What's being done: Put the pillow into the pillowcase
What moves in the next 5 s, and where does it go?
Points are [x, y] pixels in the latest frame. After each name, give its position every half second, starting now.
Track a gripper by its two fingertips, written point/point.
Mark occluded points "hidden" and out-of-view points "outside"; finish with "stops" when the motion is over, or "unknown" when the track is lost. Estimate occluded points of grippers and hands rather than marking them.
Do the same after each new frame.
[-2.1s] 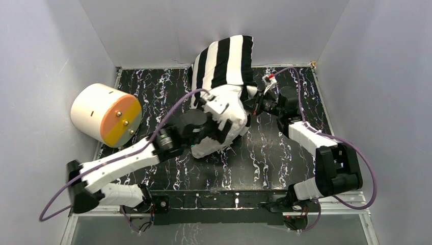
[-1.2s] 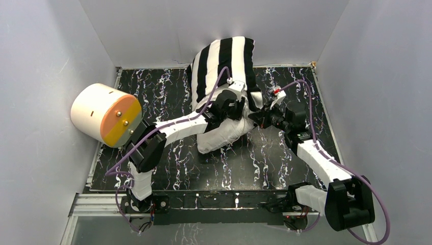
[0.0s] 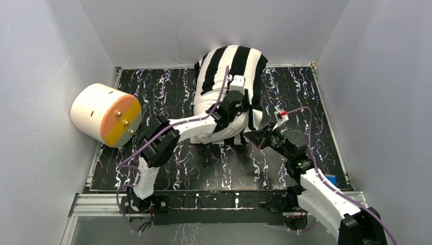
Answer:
white pillow: [227, 96] [227, 99] [227, 99] [229, 98] [231, 98] [232, 100] [225, 101] [215, 101] [205, 115] [201, 116] [201, 113]
black and white striped pillowcase: [229, 91] [232, 85] [232, 85] [234, 84] [235, 83] [235, 83] [223, 82] [204, 81] [181, 104] [179, 110] [179, 109]
robot's left gripper: [238, 97]/[245, 98] [230, 113]/[243, 117] [203, 95]/[216, 100] [201, 89]/[212, 99] [212, 91]/[213, 92] [214, 94]/[216, 95] [225, 99]/[226, 100] [226, 114]/[227, 115] [219, 123]/[226, 131] [226, 112]/[241, 124] [253, 112]/[267, 127]
robot's right gripper: [244, 133]/[244, 133] [234, 127]/[234, 127] [240, 122]/[240, 122] [248, 121]/[248, 121] [254, 120]/[260, 124] [262, 123]/[271, 135] [241, 127]/[248, 140] [239, 118]/[243, 123] [246, 109]/[251, 114] [257, 108]/[271, 114] [283, 106]/[295, 115]

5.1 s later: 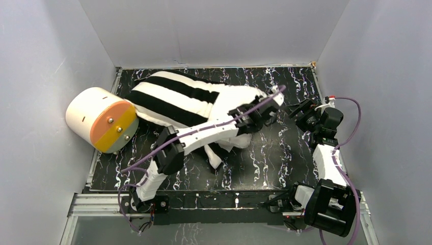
white pillow: [201, 112] [205, 102] [209, 99] [212, 97] [210, 97] [209, 98] [209, 98] [207, 97] [205, 96] [200, 99] [196, 105]
robot's left gripper: [247, 106]/[248, 107] [251, 86]/[253, 87] [257, 82]/[259, 83] [251, 75]/[253, 75] [215, 80]/[217, 80] [222, 78]/[223, 78] [223, 78]/[225, 78] [225, 78]/[226, 78] [223, 77]/[224, 77] [206, 83]/[208, 83] [209, 92]/[224, 97]
robot's right gripper: [284, 107]/[293, 117] [269, 116]/[275, 121] [248, 114]/[253, 117] [247, 105]/[247, 105] [259, 116]/[259, 116] [255, 111]/[259, 112] [233, 112]/[239, 110] [229, 104]/[237, 102] [226, 97]/[226, 97] [238, 99]/[238, 99] [235, 108]/[235, 108]

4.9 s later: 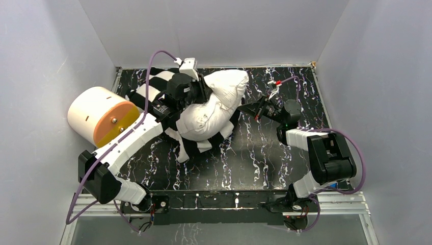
white pillow: [196, 104] [194, 108] [192, 110] [191, 109] [190, 107] [190, 106] [191, 106] [192, 107] [198, 104] [204, 102] [205, 103]
black and white striped pillowcase: [175, 108] [174, 105] [171, 102] [171, 101] [169, 99] [169, 99] [169, 100] [172, 102] [181, 96] [191, 90] [190, 88]
robot's left gripper: [206, 89]/[210, 89] [221, 93]/[239, 104] [223, 105]/[226, 108] [216, 97]/[218, 97] [220, 98]/[222, 98] [222, 97]/[224, 98] [223, 97]/[225, 98] [216, 102]/[218, 102] [221, 108]/[222, 108] [226, 103]/[228, 104] [223, 113]/[236, 119]
robot's right gripper: [238, 106]/[238, 106] [233, 108]/[233, 108] [234, 111]/[234, 111] [243, 115]/[245, 116] [227, 110]/[232, 107] [223, 105]/[231, 102] [225, 100]/[225, 100] [230, 105]/[230, 105] [238, 107]/[238, 107] [244, 98]/[244, 98] [239, 100]/[239, 100]

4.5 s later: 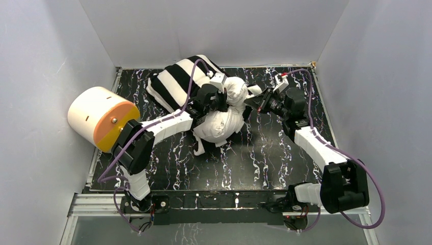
robot's left gripper: [226, 104]/[228, 104] [223, 112]/[235, 117] [215, 106]/[230, 113] [229, 102]/[238, 104] [231, 103]/[238, 104] [232, 105]/[238, 105] [235, 112]/[240, 113] stops
robot's right gripper: [245, 99]/[245, 99] [239, 100]/[239, 100] [238, 100]/[238, 100] [242, 104]/[242, 104] [244, 104]/[244, 104] [243, 102]/[243, 102] [250, 118]/[251, 118] [252, 108]/[258, 109] [252, 110]/[253, 110] [254, 106]/[254, 106] [257, 110]/[259, 110]

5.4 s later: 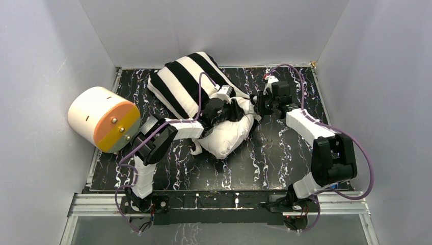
white pillow: [207, 106] [206, 106] [205, 106] [205, 106] [205, 104] [201, 104] [198, 103] [195, 101] [193, 100] [190, 102] [188, 102]
black and white striped pillowcase: [192, 87] [191, 87] [191, 87] [191, 87] [191, 87] [189, 87] [186, 86] [184, 86] [182, 85] stops
robot's left gripper: [237, 114]/[243, 115] [236, 115]/[241, 115] [235, 115]/[240, 115] [235, 115]/[240, 115] [235, 112]/[240, 113] [232, 113]/[238, 113] [225, 113]/[237, 116] [221, 111]/[225, 112] [223, 111]/[227, 110] [217, 109]/[223, 109] [198, 110]/[212, 115]
robot's right gripper: [253, 109]/[257, 109] [253, 111]/[259, 111] [254, 109]/[259, 109] [248, 114]/[249, 114] [246, 107]/[246, 107] [236, 110]/[236, 110] [235, 111]/[235, 111] [236, 110]/[236, 110] [230, 112]/[230, 112] [225, 111]/[225, 111] [224, 115]/[224, 115]

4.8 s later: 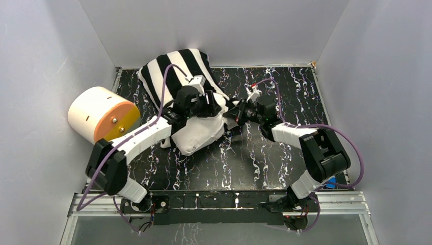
white pillow: [188, 103] [190, 100] [192, 97] [195, 94] [197, 94] [198, 93] [198, 93] [198, 93] [198, 93] [200, 93] [202, 92]
black and white striped pillowcase: [180, 83] [181, 83] [182, 83] [183, 83] [185, 84] [186, 85] [186, 85] [186, 85] [186, 85] [188, 85] [191, 85]
robot's left gripper: [210, 108]/[220, 108] [199, 115]/[213, 125] [209, 122]/[212, 126] [218, 107]/[220, 109] [222, 99]/[223, 100] [223, 101]/[225, 102] [223, 101]/[225, 102] [223, 101]/[225, 102] [223, 100]/[225, 102] [220, 100]/[222, 101] [224, 98]/[226, 98]
robot's right gripper: [224, 114]/[224, 114] [226, 114]/[226, 114] [237, 111]/[237, 111] [248, 108]/[251, 109] [239, 121]/[241, 123] [232, 117]/[234, 119] [230, 119]/[232, 121] [229, 117]/[231, 119] [227, 115]/[229, 117] [230, 117]/[230, 117] [235, 117]/[235, 117]

